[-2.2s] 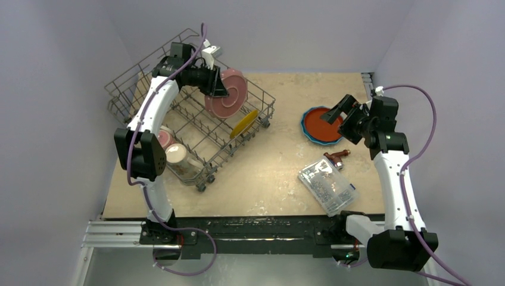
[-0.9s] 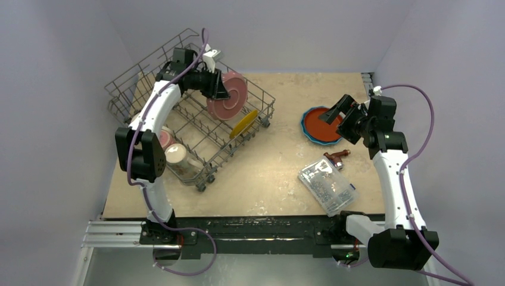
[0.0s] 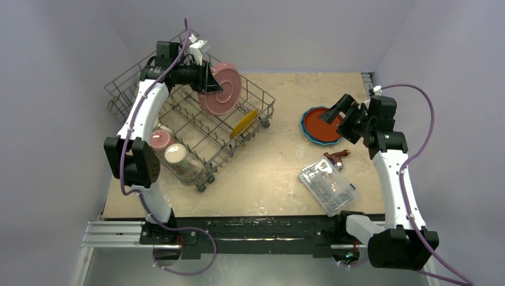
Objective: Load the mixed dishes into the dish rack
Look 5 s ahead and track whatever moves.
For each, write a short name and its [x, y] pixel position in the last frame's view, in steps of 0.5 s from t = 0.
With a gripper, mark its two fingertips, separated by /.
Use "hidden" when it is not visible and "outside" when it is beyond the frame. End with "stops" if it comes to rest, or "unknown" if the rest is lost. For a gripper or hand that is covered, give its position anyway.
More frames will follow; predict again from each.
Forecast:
pink plate: [220, 89] [221, 94] [223, 97] [226, 100] stops
robot's left gripper: [220, 87]/[222, 88] [221, 92]/[223, 93] [223, 95]/[225, 96] [227, 100]/[230, 101] [230, 99]/[240, 106] [227, 98]/[240, 108] [220, 92]/[236, 102] [206, 81]/[225, 94] [214, 96]/[231, 108] [209, 91]/[226, 100] [211, 90]/[227, 99]
robot's right gripper: [320, 116]/[336, 129] [320, 116]/[336, 129] [320, 116]/[335, 129] [319, 117]/[334, 130] [318, 118]/[333, 131] [315, 119]/[330, 130] [314, 124]/[329, 134] [320, 125]/[334, 138] [334, 129]/[347, 140] [336, 131]/[348, 141] [338, 136]/[344, 140]

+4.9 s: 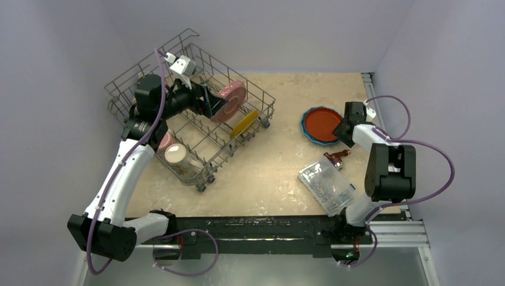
blue polka-dot plate: [323, 126] [323, 126] [323, 126] [321, 126] [320, 126] [319, 126] [312, 128] stops
robot's left gripper: [211, 90]/[226, 99] [212, 91]/[228, 99] [213, 91]/[228, 100] [214, 92]/[229, 100] [214, 92]/[229, 100] [214, 92]/[229, 100] [251, 113]/[262, 124] [293, 130]/[303, 140] [300, 123]/[301, 138] [307, 130]/[307, 131] [309, 134]/[308, 135]
robot's right gripper: [338, 135]/[345, 141] [341, 137]/[343, 138] [340, 132]/[345, 136] [335, 138]/[339, 141] [337, 138]/[338, 139] [337, 136]/[338, 137] [332, 136]/[332, 136] [335, 133]/[335, 133] [333, 135]/[333, 135] [333, 133]/[333, 133] [331, 125]/[341, 136]

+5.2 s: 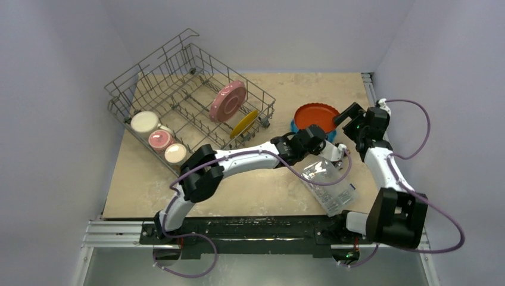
red-orange plate: [316, 119] [275, 56] [209, 54] [202, 64] [200, 73] [199, 80] [202, 85] [205, 90] [208, 92] stops
robot's left gripper: [310, 130]/[309, 131] [263, 82]/[264, 83] [205, 69]/[206, 69] [195, 78]/[195, 79] [195, 77]/[195, 78] [195, 86]/[195, 86] [199, 90]/[199, 90] [199, 92]/[199, 92] [198, 90]/[204, 94] [189, 83]/[202, 90] [190, 84]/[207, 92]
robot's right gripper: [335, 118]/[349, 130] [340, 97]/[357, 109] [318, 121]/[337, 128] [314, 129]/[333, 136] [308, 129]/[327, 136] [303, 130]/[321, 137] [303, 130]/[321, 138] [303, 131]/[321, 138] [303, 131]/[321, 138] [306, 131]/[324, 139] [319, 126]/[335, 139]

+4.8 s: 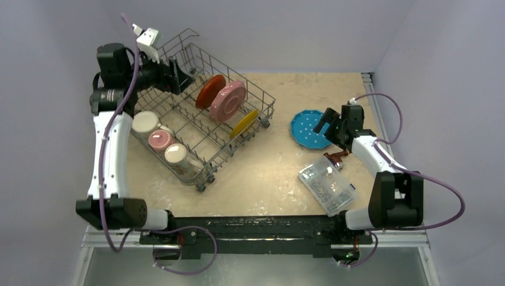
blue polka-dot plate: [312, 129] [312, 129] [312, 129] [312, 128] [309, 127] [307, 130] [307, 132] [307, 130] [307, 128] [305, 129] [305, 116]
robot's left gripper: [176, 71]/[194, 78] [214, 98]/[227, 111] [223, 102]/[236, 115] [227, 107]/[239, 119] [248, 124]/[259, 142] [273, 142]/[280, 162] [295, 135]/[297, 155] [302, 137]/[300, 156] [304, 136]/[304, 141] [303, 138]/[303, 141] [303, 125]/[304, 129]
robot's right gripper: [315, 129]/[332, 140] [319, 128]/[333, 140] [325, 134]/[333, 141] [327, 138]/[331, 141] [324, 139]/[324, 139] [320, 147]/[320, 147] [320, 145]/[320, 145] [320, 145]/[320, 145] [320, 143]/[320, 143] [322, 123]/[337, 136] [335, 95]/[354, 106]

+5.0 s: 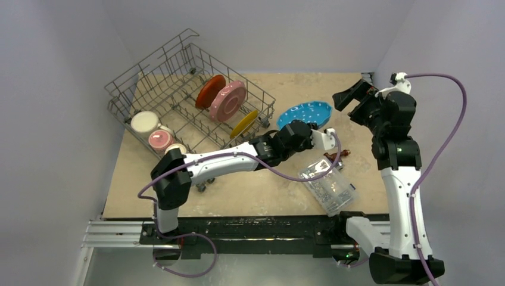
blue polka-dot plate: [305, 116] [264, 70] [205, 48] [185, 52] [185, 61] [187, 68] [189, 72] [191, 75] stops
robot's left gripper: [303, 124]/[304, 128] [266, 88]/[268, 92] [195, 56]/[199, 58] [181, 56]/[184, 58] [183, 61]/[185, 63] [184, 70]/[186, 72] [187, 74]/[189, 76] [184, 70]/[190, 73] [173, 57]/[187, 64] [166, 75]/[185, 85] [151, 102]/[178, 119]
robot's right gripper: [335, 95]/[355, 106] [349, 91]/[369, 104] [338, 96]/[357, 110] [324, 111]/[343, 124] [318, 117]/[336, 129] [314, 118]/[332, 130] [311, 120]/[330, 132] [308, 121]/[326, 132] [309, 116]/[328, 126] [302, 106]/[323, 109] [325, 108]/[346, 104]

